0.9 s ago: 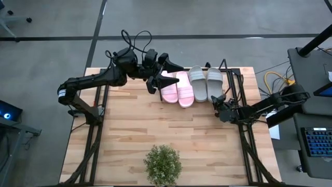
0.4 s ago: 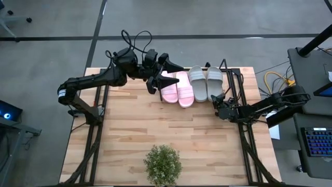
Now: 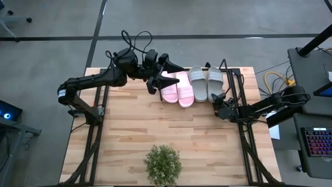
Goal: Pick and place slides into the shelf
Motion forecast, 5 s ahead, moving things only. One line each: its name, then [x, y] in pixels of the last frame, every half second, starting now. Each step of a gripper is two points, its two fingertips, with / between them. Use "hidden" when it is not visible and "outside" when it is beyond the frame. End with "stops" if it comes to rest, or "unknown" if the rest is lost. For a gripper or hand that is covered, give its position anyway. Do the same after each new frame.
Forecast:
robot's left gripper: [184, 70]/[180, 80] [184, 71]/[180, 81] [183, 74]/[180, 84] [165, 65]/[165, 75] [153, 71]/[152, 79] [145, 77]/[144, 82] [139, 84]/[139, 84] [135, 89]/[135, 89] [131, 93]/[131, 93] [126, 94]/[126, 94] [131, 100]/[131, 100]
robot's right gripper: [212, 94]/[211, 98] [209, 95]/[208, 102] [201, 97]/[200, 103] [194, 98]/[191, 100] [196, 100]/[193, 99] [207, 99]/[207, 99] [223, 100]/[223, 100] [229, 103]/[229, 103] [231, 103]/[231, 103] [229, 104]/[229, 104] [222, 114]/[222, 114]

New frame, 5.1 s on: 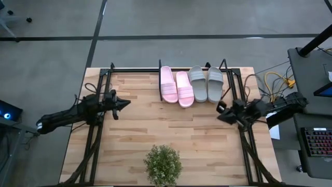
robot's right gripper: [218, 117]/[218, 117] [210, 125]/[210, 125] [209, 126]/[209, 126] [207, 118]/[207, 118] stops

